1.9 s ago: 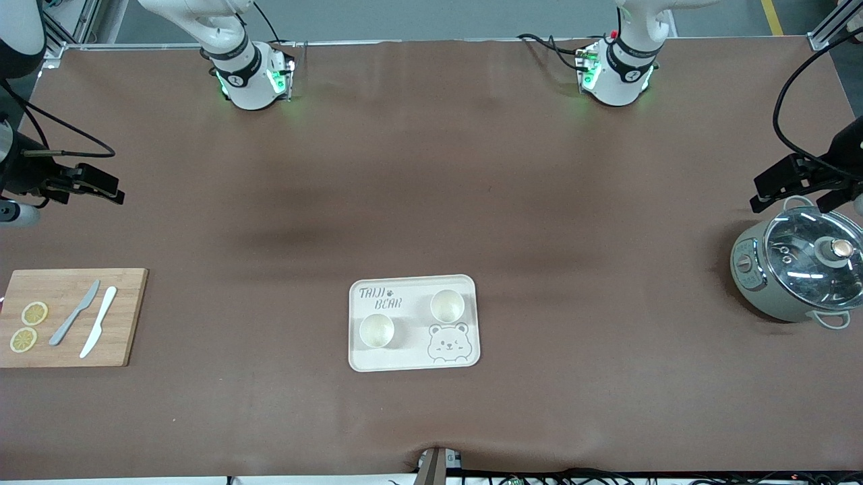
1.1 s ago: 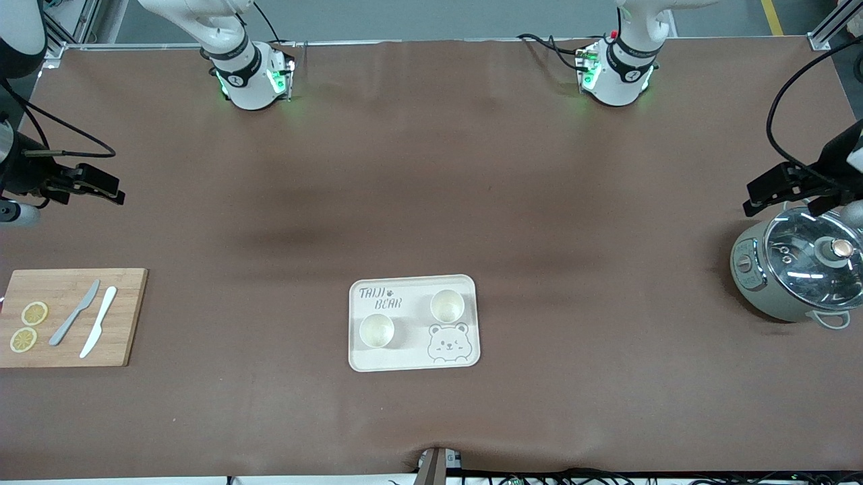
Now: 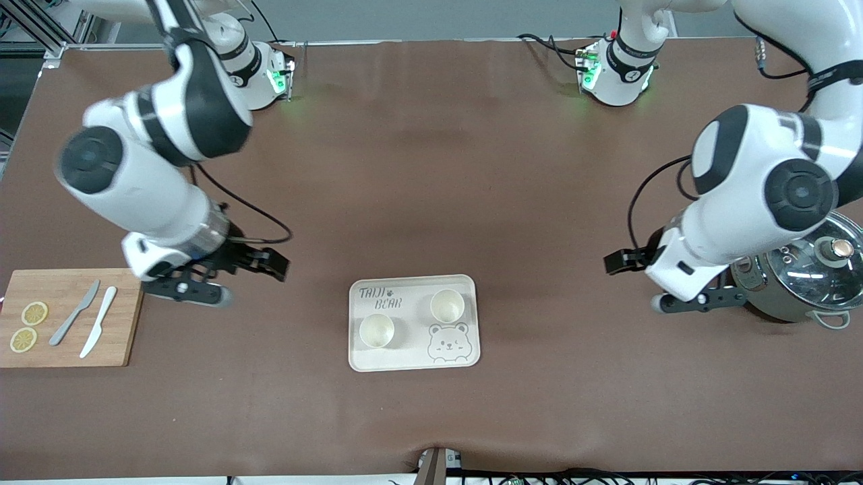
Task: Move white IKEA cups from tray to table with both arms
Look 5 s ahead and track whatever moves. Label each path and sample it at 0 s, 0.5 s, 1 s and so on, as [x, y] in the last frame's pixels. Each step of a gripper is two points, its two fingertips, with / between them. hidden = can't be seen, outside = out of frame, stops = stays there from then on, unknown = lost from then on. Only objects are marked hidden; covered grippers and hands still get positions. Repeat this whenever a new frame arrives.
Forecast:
white cup: [376, 330] [376, 330] [376, 330] [376, 330] [376, 330] [376, 330] [376, 330] [376, 330] [375, 330] [358, 325] [329, 318]
white cup: [448, 306] [448, 306] [448, 306] [448, 306] [448, 308] [448, 310] [449, 313] [462, 320] [483, 330] [528, 340] [578, 349]
robot's left gripper: [610, 270]/[657, 265] [541, 284]/[582, 272] [489, 301]/[526, 285] [461, 308]/[495, 292] [449, 309]/[482, 294] [445, 311]/[475, 296] [455, 310]/[462, 306] [461, 314]/[462, 314] [489, 322]/[490, 322] [542, 334]/[543, 333] [589, 343]/[591, 342]
robot's right gripper: [240, 270]/[284, 277] [297, 290]/[338, 298] [316, 308]/[355, 315] [323, 315]/[360, 322] [334, 320]/[370, 326] [340, 325]/[375, 331] [346, 326]/[380, 331] [360, 331]/[370, 332] [364, 331]/[365, 331] [367, 329]/[368, 330] [320, 318]/[322, 318]

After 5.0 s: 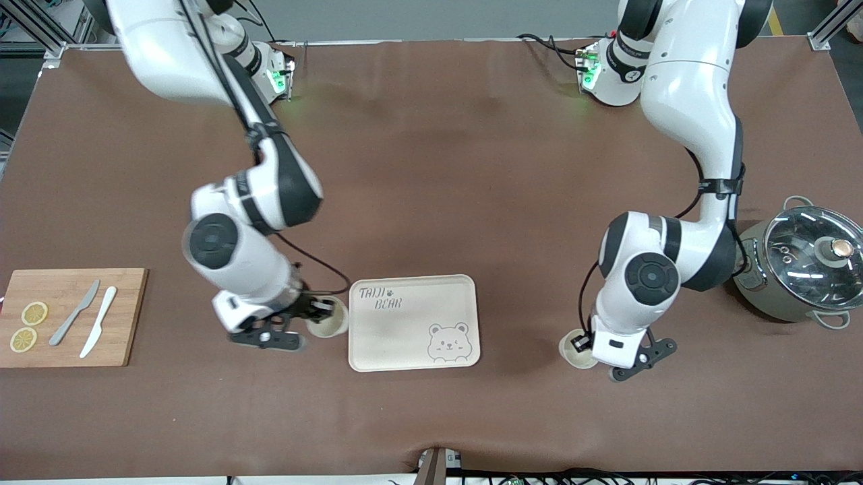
white cup: [326, 318] [248, 321] [204, 324] [206, 329] [210, 334] [217, 339] stops
white cup: [578, 349] [615, 350] [648, 350] [654, 349] [658, 346] stops
robot's left gripper: [590, 343]/[591, 342] [631, 345]/[632, 344] [665, 345]/[666, 344] [671, 342]/[672, 341] [669, 344]/[677, 339] [666, 358]/[698, 338] [687, 339]/[728, 323] [714, 291]/[765, 286] [741, 249]/[798, 245] [744, 235]/[801, 231] [757, 209]/[816, 207]
robot's right gripper: [318, 318]/[320, 318] [231, 325]/[232, 325] [188, 329]/[189, 328] [188, 336]/[189, 336] [199, 343]/[201, 342] [207, 346]/[208, 346] [202, 349]/[213, 345] [180, 348]/[215, 335] [147, 312]/[186, 301] [84, 218]/[133, 208] [48, 182]/[102, 180]

